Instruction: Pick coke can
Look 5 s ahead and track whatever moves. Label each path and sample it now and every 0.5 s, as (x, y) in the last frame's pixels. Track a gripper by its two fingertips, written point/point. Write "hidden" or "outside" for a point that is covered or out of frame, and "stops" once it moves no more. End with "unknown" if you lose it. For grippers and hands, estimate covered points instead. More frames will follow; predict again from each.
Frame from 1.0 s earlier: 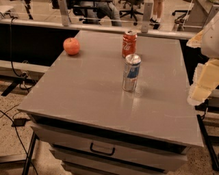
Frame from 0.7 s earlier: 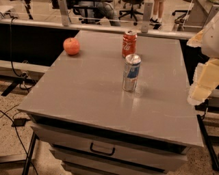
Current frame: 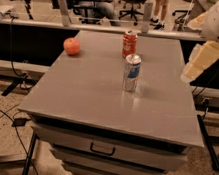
robot gripper: (184, 79)/(189, 25) (171, 60)/(183, 12) (160, 49)/(176, 6) (148, 45)/(169, 12) (135, 43)/(159, 17) (134, 43)/(158, 17) (129, 41)/(152, 17) (125, 41)/(149, 19) (124, 44)/(149, 24) (125, 41)/(141, 27) (124, 36)/(136, 26)

